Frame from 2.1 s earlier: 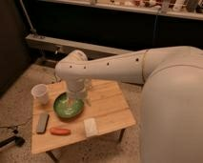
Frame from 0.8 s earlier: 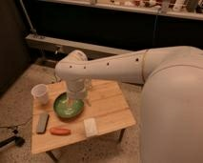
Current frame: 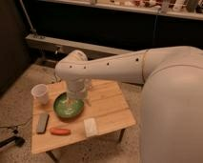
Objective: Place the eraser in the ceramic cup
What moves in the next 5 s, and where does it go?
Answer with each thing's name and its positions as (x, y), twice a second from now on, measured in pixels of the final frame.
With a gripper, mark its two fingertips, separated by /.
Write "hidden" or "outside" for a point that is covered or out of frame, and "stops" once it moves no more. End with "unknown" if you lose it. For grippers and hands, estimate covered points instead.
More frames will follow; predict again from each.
robot's right gripper: (70, 108)/(90, 105) (70, 108)/(90, 105) (70, 108)/(90, 105) (67, 109)/(87, 106) (45, 119)/(66, 111) (33, 120)/(54, 111) (35, 117)/(56, 113) (38, 114)/(59, 112) (26, 124)/(48, 120) (17, 131)/(41, 125) (19, 135)/(41, 128)

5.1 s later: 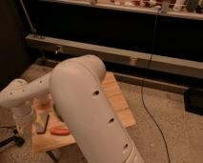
robot's right gripper: (21, 136)/(42, 129) (27, 137)/(47, 133) (28, 135)/(48, 133) (28, 135)/(48, 133) (27, 134)/(47, 132) (23, 130)/(43, 127) (26, 131)/(46, 128) (27, 131)/(47, 128) (28, 132)/(47, 129) (30, 132)/(48, 129) (34, 132)/(47, 130)

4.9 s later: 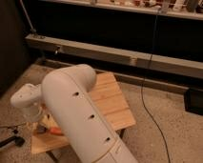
grey rectangular eraser: (43, 123) (43, 123) (36, 121) (30, 113) (24, 104) (19, 94) (19, 90) (23, 91) (29, 93) (31, 93) (31, 93)
robot's right gripper: (32, 132)/(48, 129) (35, 131)/(44, 129) (28, 129)/(38, 127) (20, 122)/(31, 120) (22, 111)/(26, 110) (17, 102)/(19, 102) (19, 100)/(21, 99) (25, 101)/(27, 101) (31, 102)/(33, 102) (32, 102)/(34, 102) (32, 102)/(34, 102)

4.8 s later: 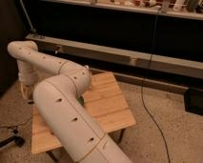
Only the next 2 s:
robot's right gripper: (32, 102)/(34, 102) (32, 102)/(34, 102) (32, 102)/(34, 102) (33, 102)/(34, 101) (29, 104)/(30, 104)

